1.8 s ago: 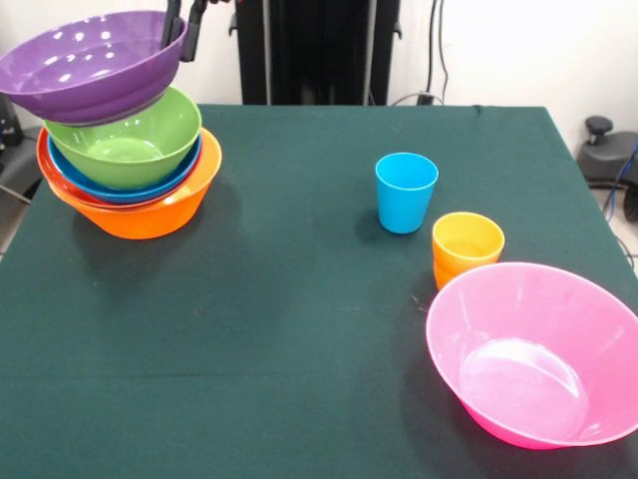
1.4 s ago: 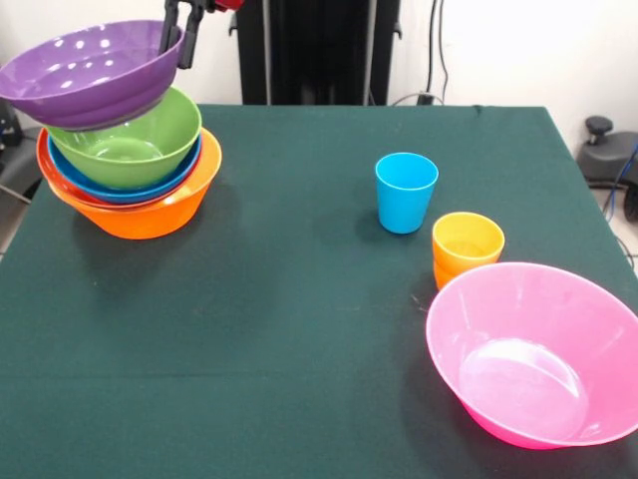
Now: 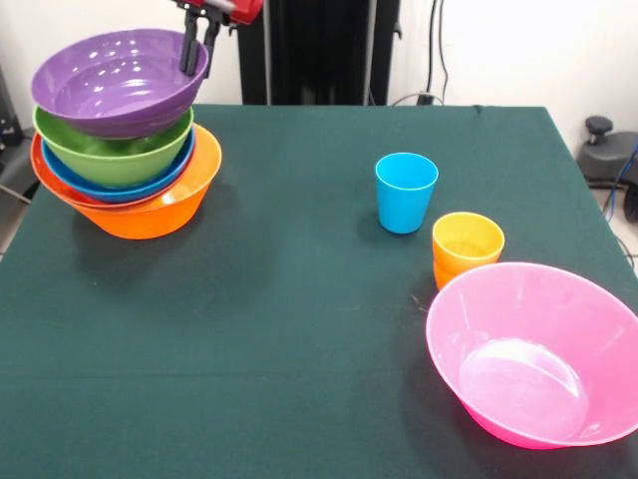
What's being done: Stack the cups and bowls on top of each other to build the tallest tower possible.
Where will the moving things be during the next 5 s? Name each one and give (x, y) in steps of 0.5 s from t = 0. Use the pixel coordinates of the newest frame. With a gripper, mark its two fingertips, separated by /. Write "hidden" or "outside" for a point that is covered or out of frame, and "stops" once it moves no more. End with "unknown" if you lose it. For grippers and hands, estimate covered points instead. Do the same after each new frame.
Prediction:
purple bowl: (121, 83) (127, 90) (116, 92) (92, 82) (87, 79) (89, 79) (108, 84) (123, 91) (131, 97) (141, 101) (139, 104)
green bowl: (114, 133) (127, 126) (121, 128) (118, 130) (122, 130) (126, 130) (133, 132) (131, 132) (128, 130) (136, 129) (135, 129)
blue bowl: (119, 153) (127, 147) (123, 149) (121, 150) (124, 151) (128, 152) (133, 152) (131, 152) (129, 151) (136, 150) (135, 149)
red bowl: (114, 160) (119, 156) (116, 158) (114, 159) (117, 159) (120, 160) (125, 159) (123, 159) (121, 159) (127, 157) (127, 157)
gripper: (201, 76)/(201, 76) (205, 84)/(205, 84) (202, 83)/(202, 83) (178, 72)/(178, 72) (174, 67)/(174, 67) (178, 68)/(178, 68) (191, 71)/(191, 71) (209, 79)/(209, 79) (210, 85)/(210, 85) (216, 92)/(216, 92) (223, 95)/(190, 86)

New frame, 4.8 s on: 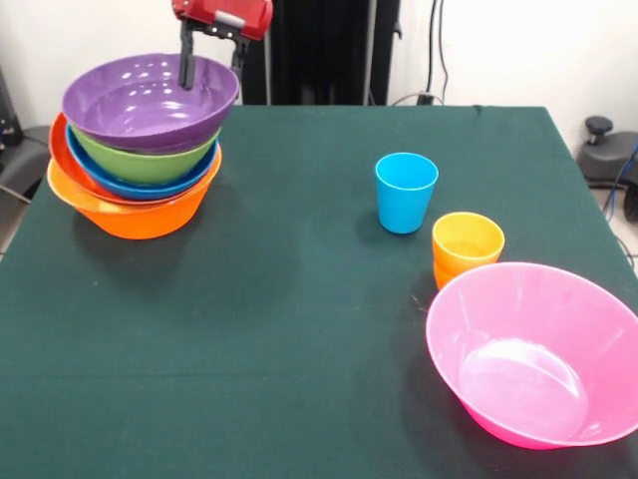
purple bowl: (151, 103) (121, 106) (118, 107) (158, 109) (182, 106) (173, 111) (180, 109) (174, 112) stops
green bowl: (145, 129) (121, 129) (112, 123) (148, 116) (172, 111) (163, 117) (169, 115) (163, 117) stops
blue bowl: (142, 149) (125, 151) (119, 147) (149, 139) (169, 134) (161, 139) (166, 137) (161, 140) stops
red bowl: (134, 156) (118, 160) (111, 157) (138, 149) (154, 142) (146, 148) stops
gripper: (228, 96)/(201, 89) (204, 85)/(168, 74) (188, 59)/(148, 45) (204, 53)/(163, 38) (211, 54)/(171, 39) (210, 54)/(169, 39) (203, 52)/(162, 38) (237, 56)/(197, 48) (343, 60)/(307, 57) (401, 65)/(366, 65) (417, 96)/(386, 99)

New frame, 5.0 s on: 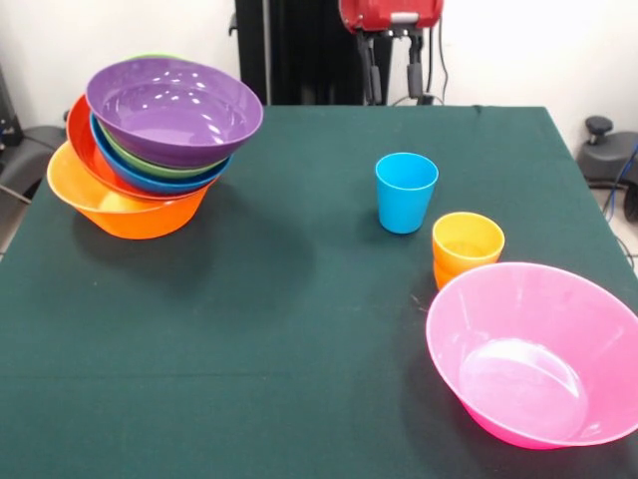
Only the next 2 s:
gripper: (417, 96)/(386, 99) (405, 116)/(373, 119) (384, 145)/(345, 146) (397, 205)/(354, 204) (371, 235)/(327, 230)

